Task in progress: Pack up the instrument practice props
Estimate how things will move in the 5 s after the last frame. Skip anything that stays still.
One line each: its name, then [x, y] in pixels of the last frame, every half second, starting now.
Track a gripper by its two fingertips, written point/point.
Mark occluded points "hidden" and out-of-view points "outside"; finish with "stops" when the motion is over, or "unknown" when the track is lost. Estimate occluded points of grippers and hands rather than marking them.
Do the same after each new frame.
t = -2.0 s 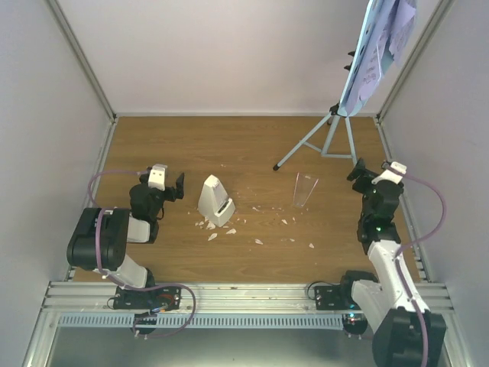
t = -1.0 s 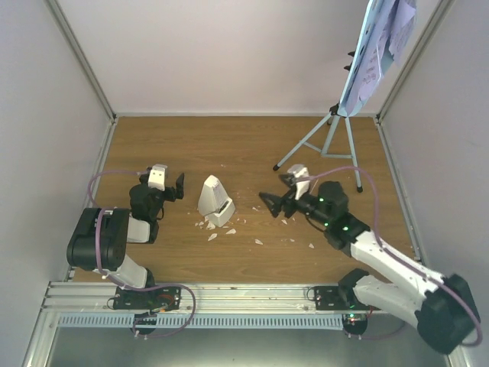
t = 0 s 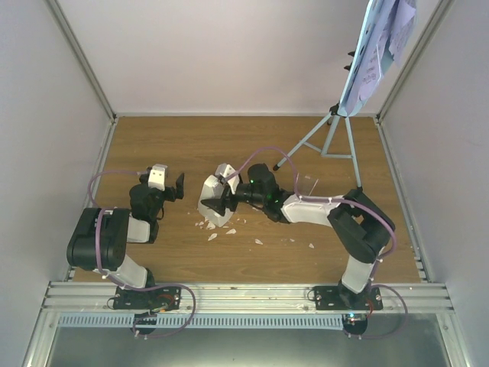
white pyramid metronome: [215, 202] [216, 202] [224, 201] [241, 197] [247, 194] [247, 195] [247, 195] [247, 195] [240, 197] [235, 198] [235, 198]
robot's right gripper: [202, 202]/[212, 178] [200, 197]/[211, 177] [208, 190]/[219, 177] [235, 178]/[251, 172] [238, 177]/[260, 172] [229, 171]/[256, 162] [275, 166]/[301, 161] [270, 195]/[286, 193] [255, 206]/[264, 204] [243, 212]/[256, 204] [239, 193]/[258, 177]

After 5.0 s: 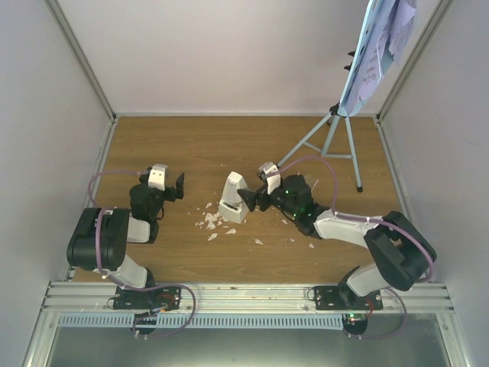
robot's left gripper: [157, 169]/[183, 174] [157, 169]/[183, 174] [153, 160]/[181, 164] [202, 148]/[222, 155] [229, 161]/[242, 167] [234, 168]/[242, 173] stops
robot's right gripper: [239, 191]/[258, 175] [237, 192]/[256, 176] [235, 189]/[253, 172] [232, 193]/[247, 173] [232, 194]/[247, 173] [234, 195]/[250, 174] [233, 194]/[249, 172] [230, 195]/[243, 170] [229, 193]/[243, 169] stops

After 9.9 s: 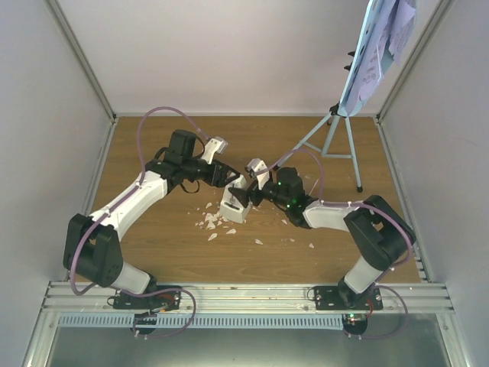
robot's left gripper: [227, 168]/[240, 176] [201, 152]/[224, 165] [208, 180]/[227, 196] [209, 190]/[229, 208] [215, 186]/[233, 205] [221, 179]/[236, 197] [226, 183]/[236, 196] [227, 185]/[234, 194] [227, 184]/[235, 195] [216, 185]/[234, 203] [213, 196]/[228, 205]
robot's right gripper: [230, 189]/[246, 169] [240, 184]/[258, 161] [261, 186]/[285, 166] [264, 186]/[289, 169] [267, 187]/[292, 171] [266, 187]/[291, 171] [266, 188]/[291, 173] [266, 188]/[291, 172] [267, 188]/[292, 172] [277, 179]/[304, 168] [297, 171]/[324, 169]

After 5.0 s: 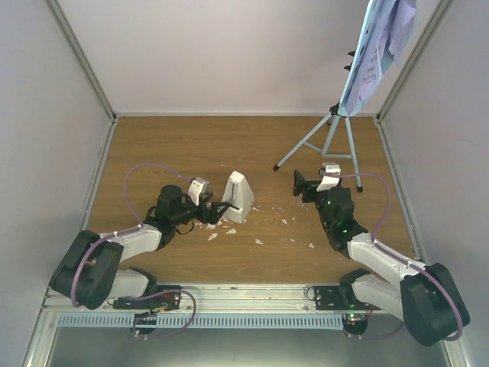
white pyramid metronome: [238, 198] [238, 198] [242, 200] [251, 203] stops
robot's left gripper: [213, 195]/[229, 205] [219, 200]/[230, 206] [225, 204]/[233, 211] [243, 219]/[248, 229] [238, 214]/[246, 227] [220, 159]/[240, 179] [195, 158]/[222, 173] [193, 162]/[219, 176] [189, 161]/[215, 174] stops
robot's right gripper: [296, 171]/[323, 170] [299, 170]/[326, 170] [299, 170]/[326, 170] [299, 172]/[325, 171] [302, 173]/[329, 172] [300, 178]/[324, 183] [301, 184]/[320, 192] [303, 195]/[314, 200] [302, 196]/[311, 200] [308, 198]/[314, 200] [302, 197]/[308, 199]

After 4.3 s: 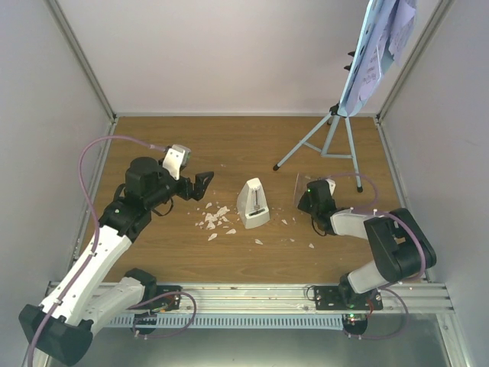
clear plastic metronome cover: [304, 189] [303, 189] [302, 189] [298, 188] [276, 185] [254, 182] [234, 186] [233, 222] [240, 237] [241, 243] [241, 246]
robot's left gripper: [187, 161]/[213, 173] [187, 161]/[212, 173] [187, 162]/[212, 173] [187, 161]/[211, 173] [187, 161]/[211, 173] [180, 158]/[206, 173] [168, 155]/[196, 172] [203, 171]/[217, 188] [244, 225]/[248, 236] [250, 243]/[253, 251] [249, 248]/[251, 254]
robot's right gripper: [306, 197]/[313, 200] [304, 197]/[311, 200] [303, 198]/[307, 199] [307, 198]/[308, 199] [311, 196]/[311, 196] [301, 169]/[301, 169] [246, 195]/[246, 195] [249, 228]/[249, 227] [259, 239]/[259, 239] [259, 244]/[259, 244] [259, 246]/[259, 245]

